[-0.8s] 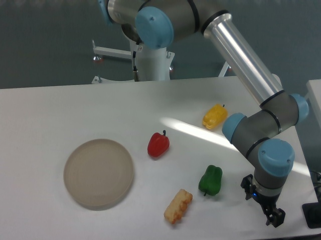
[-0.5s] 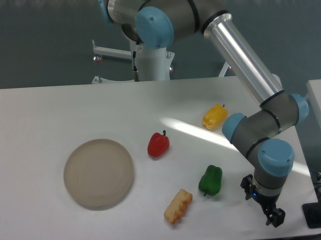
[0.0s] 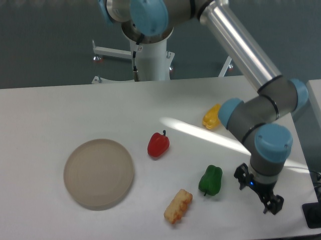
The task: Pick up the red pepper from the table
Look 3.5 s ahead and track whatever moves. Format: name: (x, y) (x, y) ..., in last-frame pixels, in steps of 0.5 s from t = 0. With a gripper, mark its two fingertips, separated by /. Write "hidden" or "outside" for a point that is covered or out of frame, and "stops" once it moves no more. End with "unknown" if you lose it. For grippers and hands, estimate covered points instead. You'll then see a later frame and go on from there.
gripper: (266, 210)/(243, 188) (242, 176)/(218, 157) (214, 148)/(190, 134) (190, 144)/(167, 131) (172, 143)/(150, 131) (173, 147)/(151, 134) (173, 148)/(151, 136) (168, 148)/(155, 140)

